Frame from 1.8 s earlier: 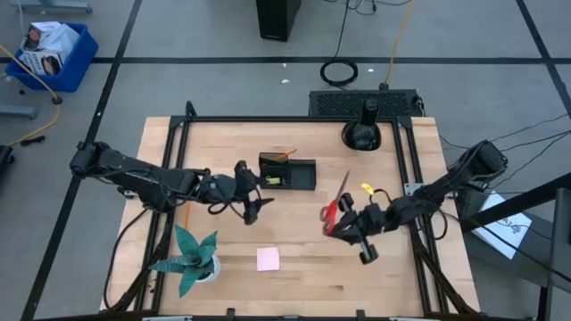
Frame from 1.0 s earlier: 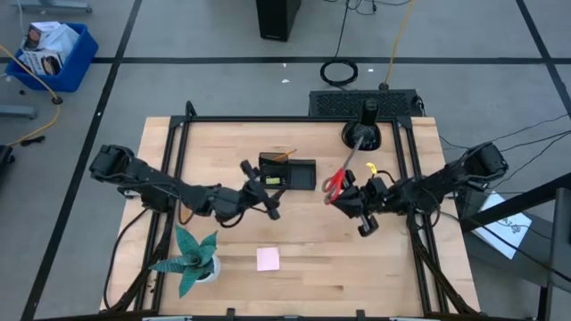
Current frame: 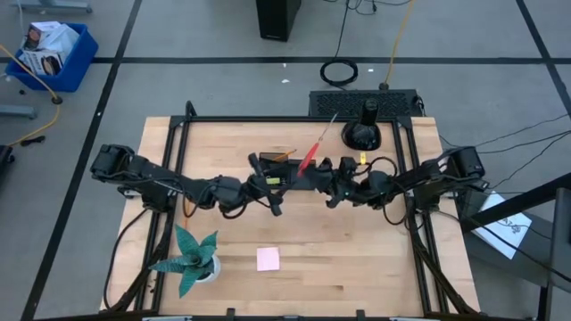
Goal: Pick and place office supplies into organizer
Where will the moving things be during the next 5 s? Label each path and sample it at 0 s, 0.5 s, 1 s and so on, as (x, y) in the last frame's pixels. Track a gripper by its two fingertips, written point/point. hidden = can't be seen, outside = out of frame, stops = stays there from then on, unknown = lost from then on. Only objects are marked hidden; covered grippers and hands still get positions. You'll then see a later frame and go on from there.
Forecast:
red-handled scissors: (313, 150) (300, 154) (296, 159) (292, 158) (287, 154) (276, 152) (260, 150) (255, 151) (256, 155) stops
robot's left gripper: (288, 163)/(296, 180) (289, 160)/(297, 177) (289, 162)/(293, 172) (288, 164)/(289, 165) (281, 159)/(282, 160) (264, 152)/(265, 153) (250, 157)/(251, 158) (238, 159)/(238, 160) (241, 164)/(241, 166) (243, 155)/(243, 156) (240, 158)/(240, 159)
robot's right gripper: (304, 167)/(303, 167) (289, 174)/(289, 173) (288, 175)/(288, 174) (288, 175)/(288, 175) (288, 187)/(287, 184) (301, 202)/(300, 198) (307, 218)/(305, 214) stops

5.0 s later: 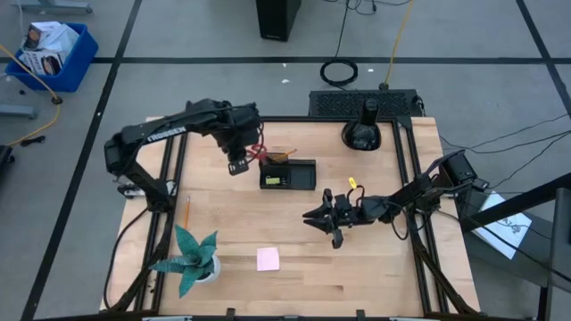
red-handled scissors: (260, 153) (262, 157) (267, 154) (270, 156) (278, 159) stops
robot's left gripper: (240, 158)/(240, 159) (242, 159)/(242, 161) (249, 153)/(249, 156) (251, 147)/(252, 156) (236, 142)/(242, 155) (203, 146)/(215, 156) (194, 165)/(206, 172) (191, 188)/(203, 192) (196, 179)/(206, 182) (201, 182)/(211, 182) (223, 175)/(231, 174)
robot's right gripper: (303, 220)/(303, 216) (303, 220)/(303, 216) (303, 221)/(303, 217) (303, 221)/(303, 217) (303, 222)/(302, 218) (303, 225)/(303, 221) stops

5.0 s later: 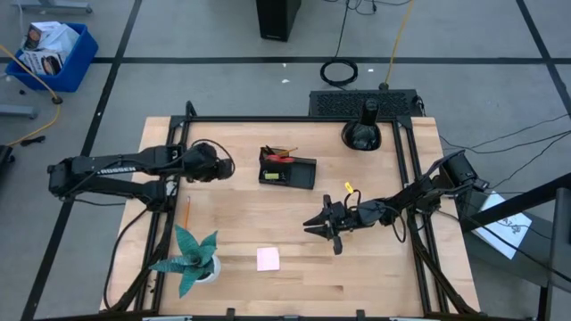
robot's left gripper: (223, 175)/(231, 174) (202, 189)/(212, 187) (194, 197)/(205, 195) (193, 200)/(203, 199) (186, 212)/(197, 209) (181, 222)/(191, 219) (177, 227)/(188, 225) (180, 220)/(191, 218) (184, 209)/(195, 207) (193, 197)/(204, 196) (189, 197)/(199, 197)

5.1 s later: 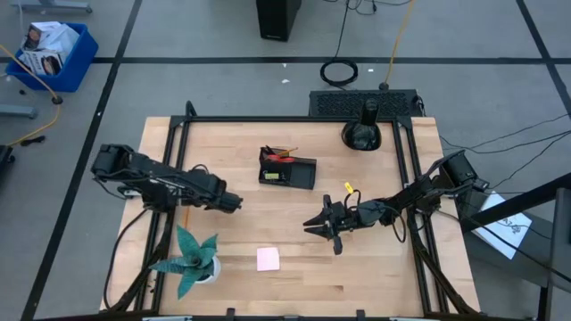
orange pencil: (186, 217) (186, 217) (186, 217) (187, 217) (187, 217) (187, 217) (206, 213) (239, 207) (257, 212) (266, 216) (275, 219)
robot's left gripper: (188, 197)/(195, 197) (182, 207)/(182, 207) (180, 213)/(180, 213) (180, 217)/(180, 217) (180, 218)/(180, 218) (187, 215)/(187, 215) (203, 203)/(203, 203) (207, 194)/(207, 194) (242, 184)/(242, 184) (259, 205)/(263, 209) (268, 213)/(279, 221)

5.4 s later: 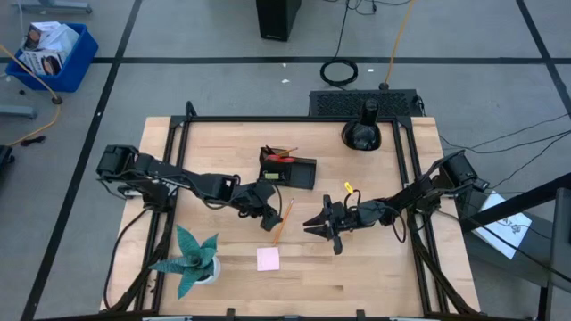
robot's left gripper: (275, 211)/(283, 220) (275, 210)/(281, 222) (279, 213)/(282, 227) (274, 211)/(278, 225) (278, 199)/(277, 213) (252, 190)/(247, 203) stops
robot's right gripper: (303, 229)/(303, 225) (335, 266)/(331, 263) (330, 247)/(327, 243) (324, 233)/(322, 229) (315, 227)/(314, 222) (292, 224)/(291, 218) (297, 210)/(295, 204) (294, 209)/(292, 205) (293, 215)/(290, 211) (288, 211)/(285, 207) (288, 211)/(285, 207)

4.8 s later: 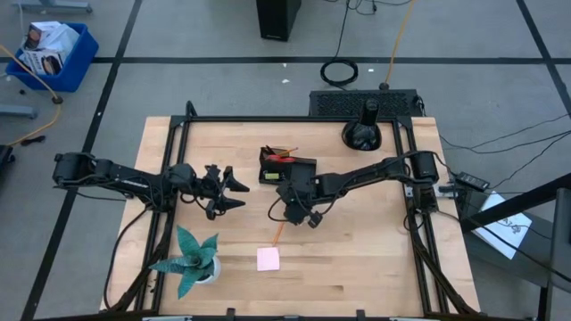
orange pencil: (283, 222) (283, 222) (283, 220) (276, 213) (280, 221) (284, 228) (288, 235) (288, 235) (288, 235) (288, 235) (285, 229)
robot's left gripper: (250, 191)/(245, 204) (250, 191)/(245, 204) (250, 191)/(245, 203) (251, 187)/(247, 199) (251, 185)/(248, 196) stops
robot's right gripper: (289, 213)/(285, 209) (289, 211)/(286, 208) (288, 213)/(285, 210) (282, 207)/(282, 207) (282, 203)/(282, 203) (296, 236)/(296, 234) (301, 236)/(298, 228) (309, 225)/(308, 216) (304, 229)/(303, 221) (304, 232)/(303, 225) (302, 226)/(302, 225)

